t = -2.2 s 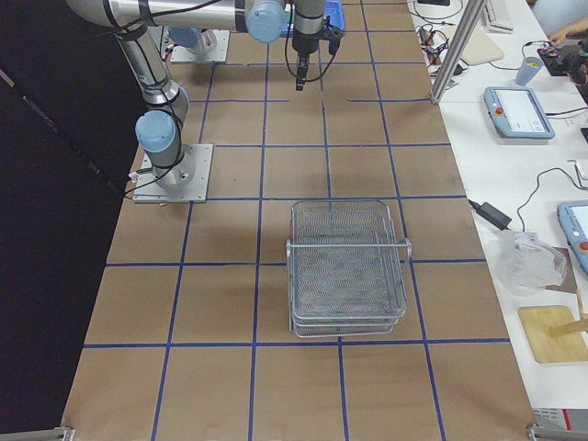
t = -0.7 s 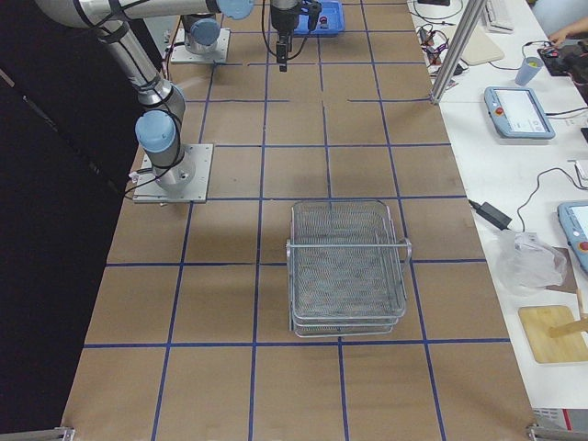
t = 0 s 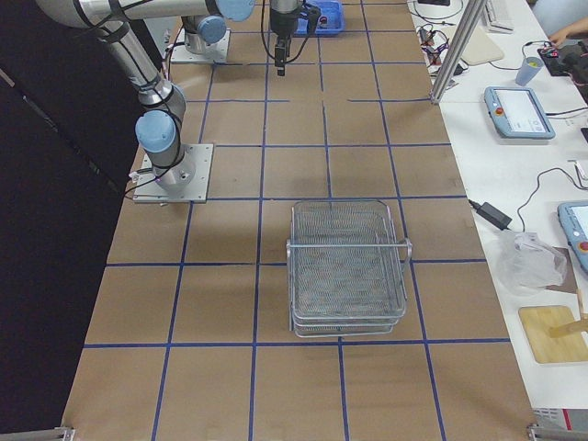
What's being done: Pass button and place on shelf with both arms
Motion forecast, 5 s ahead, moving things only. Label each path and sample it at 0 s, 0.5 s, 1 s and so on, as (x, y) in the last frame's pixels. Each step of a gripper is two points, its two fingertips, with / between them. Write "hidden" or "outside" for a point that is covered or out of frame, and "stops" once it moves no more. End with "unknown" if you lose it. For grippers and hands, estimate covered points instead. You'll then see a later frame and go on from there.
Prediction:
robot's left gripper: outside (336, 13)/(319, 13) (330, 20)/(314, 20) (328, 24)/(315, 24) (327, 21)/(320, 21) (335, 19)/(327, 19) (338, 27)/(328, 26) (327, 35)/(317, 34) (314, 46)/(303, 45) (306, 47)/(295, 46) (303, 48)/(292, 47)
robot's right gripper: (286, 59)/(281, 76) (285, 61)/(280, 78) (286, 61)/(281, 78) (286, 61)/(281, 78) (287, 57)/(281, 75) (289, 58)/(290, 76) (290, 58)/(303, 77) (289, 59)/(311, 73) (291, 59)/(316, 69) (297, 63)/(324, 70) (298, 56)/(325, 61)

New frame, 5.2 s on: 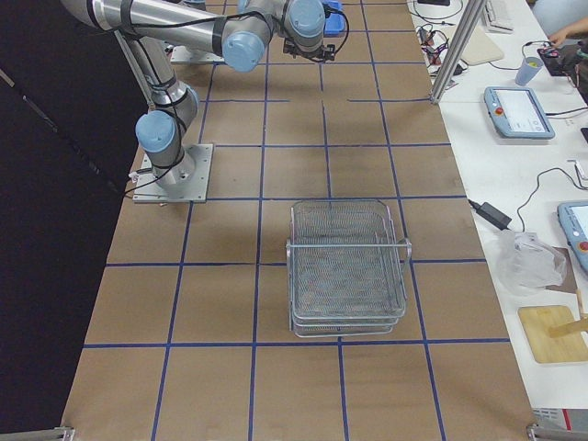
robot's right gripper: (296, 55)/(323, 60) (293, 51)/(320, 56) (294, 47)/(321, 52) (290, 46)/(317, 52) (280, 42)/(307, 49) (280, 40)/(307, 45) (287, 42)/(314, 48) (287, 40)/(314, 46) (287, 40)/(313, 46) (289, 41)/(311, 46) (292, 42)/(307, 46)

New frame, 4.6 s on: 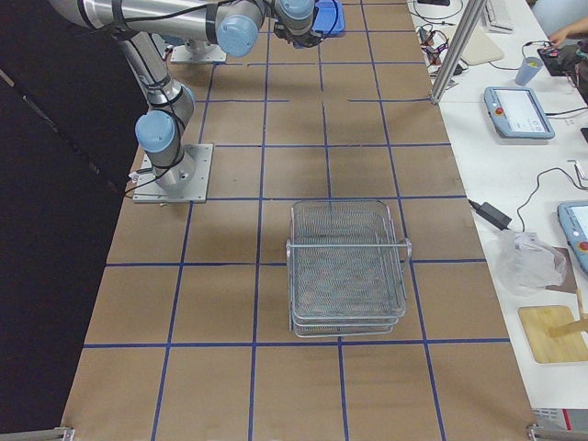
red and blue push button: hidden hidden hidden hidden hidden (318, 103) (317, 140) (315, 186) (317, 209) (319, 216) (320, 219)
robot's left gripper: (302, 44)/(291, 43) (302, 43)/(291, 43) (307, 41)/(287, 40) (311, 36)/(288, 36) (316, 24)/(294, 26) (314, 2)/(298, 7) outside outside outside stops
robot's right gripper: (291, 41)/(309, 46) (292, 42)/(307, 46) (292, 43)/(306, 46) (293, 44)/(306, 47) (304, 55)/(316, 57) (311, 92)/(324, 96) (302, 143)/(314, 149) (305, 189)/(316, 198) (307, 205)/(318, 215) (312, 210)/(321, 221) (312, 213)/(321, 224)

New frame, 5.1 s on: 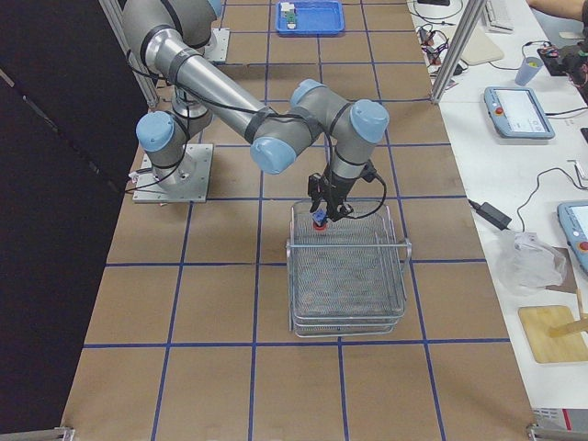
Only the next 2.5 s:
robot's right gripper: (312, 213)/(321, 224) (308, 205)/(327, 227) (308, 155)/(325, 179) (303, 89)/(306, 112) (280, 69)/(278, 89) (279, 64)/(276, 82)

